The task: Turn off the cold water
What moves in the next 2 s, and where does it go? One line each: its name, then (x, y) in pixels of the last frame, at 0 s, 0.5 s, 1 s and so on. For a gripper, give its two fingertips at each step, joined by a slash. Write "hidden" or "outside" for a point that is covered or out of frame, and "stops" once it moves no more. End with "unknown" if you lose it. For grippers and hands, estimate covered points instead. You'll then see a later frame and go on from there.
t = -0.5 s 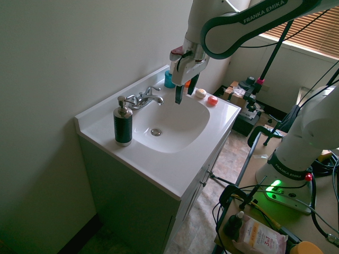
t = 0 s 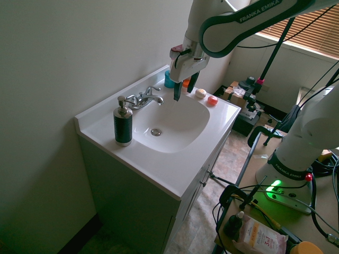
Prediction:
robot gripper: (176, 101)/(189, 93) (161, 93)/(176, 87) (156, 93)/(171, 87) (157, 92)/(172, 86) (159, 87)/(173, 81)

